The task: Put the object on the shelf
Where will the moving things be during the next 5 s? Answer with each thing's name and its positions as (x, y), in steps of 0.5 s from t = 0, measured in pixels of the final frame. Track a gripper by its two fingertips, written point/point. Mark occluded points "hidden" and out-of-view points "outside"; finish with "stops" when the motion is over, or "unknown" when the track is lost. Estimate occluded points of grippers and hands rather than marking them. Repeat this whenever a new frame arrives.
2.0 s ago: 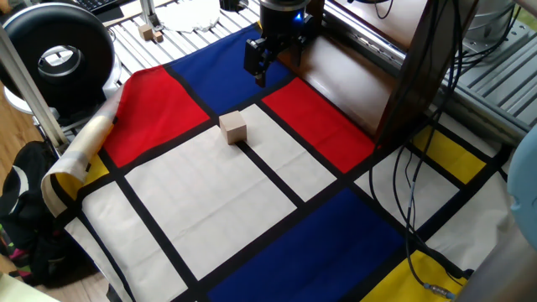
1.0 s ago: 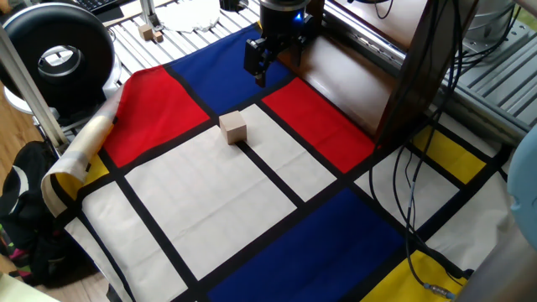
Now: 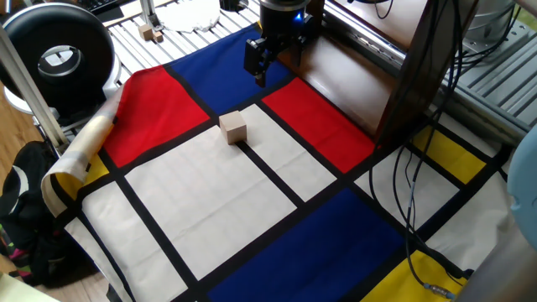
gripper: (261, 86)/(296, 65) (261, 86)/(296, 65) (261, 86)/(296, 65) (262, 90)/(294, 71) (265, 110)/(282, 100) (268, 126)/(272, 124) (258, 122)/(263, 120) (258, 122)/(263, 120) (258, 122)/(263, 120) (236, 116)/(250, 109) (226, 114)/(243, 106)

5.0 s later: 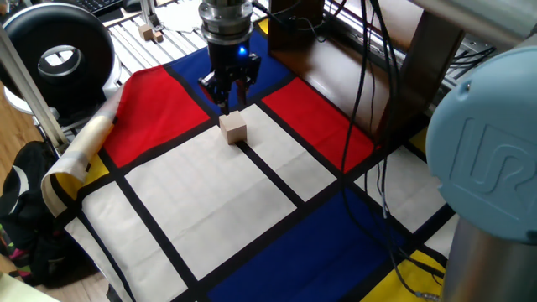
gripper: (226, 114)/(243, 106) (226, 114)/(243, 106) (226, 114)/(243, 106) (228, 112)/(243, 105) (237, 103)/(241, 102) (235, 100)/(239, 99) (234, 101)/(238, 99) (230, 103)/(234, 102) (223, 100)/(227, 98) (221, 98)/(235, 91) (221, 98)/(236, 91)

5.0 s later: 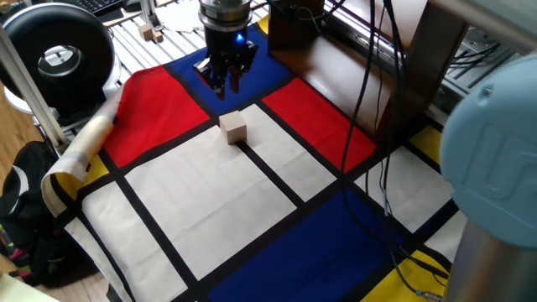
gripper: (221, 98)/(236, 91) (221, 98)/(236, 91) (220, 100)/(236, 93) (216, 109)/(234, 100) (215, 110)/(236, 101) (213, 112)/(238, 102) (212, 114)/(240, 103) (212, 117)/(238, 107) stops

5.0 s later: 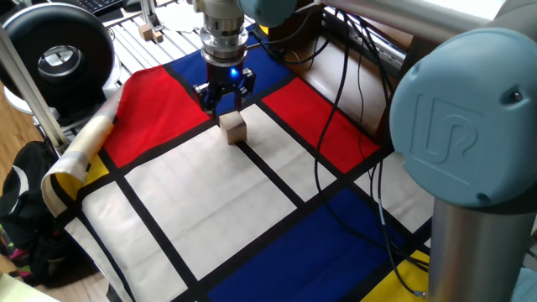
gripper: (212, 118)/(238, 108) (212, 118)/(238, 108) (221, 120)/(248, 108) (222, 120)/(250, 108) (222, 120)/(250, 108) (222, 120)/(250, 108) (222, 126)/(230, 106) (222, 127)/(231, 106) (222, 128)/(231, 109) (222, 129)/(229, 113) (222, 129)/(229, 113)

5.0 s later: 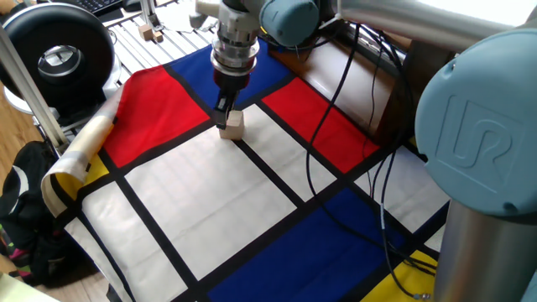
wooden cube: (232, 125) (234, 121) (234, 121) (252, 87) (258, 74) (258, 74) (258, 74) (258, 74) (249, 47) stops
gripper: (222, 129)/(229, 113) (222, 123)/(232, 108) (222, 123)/(232, 108) (236, 87)/(252, 71) (242, 73)/(259, 57) (242, 73)/(259, 57) (242, 73)/(259, 57) (242, 73)/(259, 57) (232, 44)/(253, 29) stops

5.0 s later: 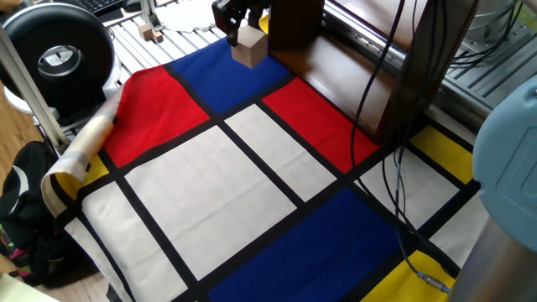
wooden cube: (249, 47) (283, 18) (289, 13) (289, 13) (296, 9) (317, 2) (358, 1) (359, 1) hidden hidden hidden
gripper: (232, 44)/(253, 29) (265, 14)/(288, 5) (272, 8)/(294, 0) (272, 8)/(294, 0) (272, 8)/(294, 0) outside outside outside outside outside outside

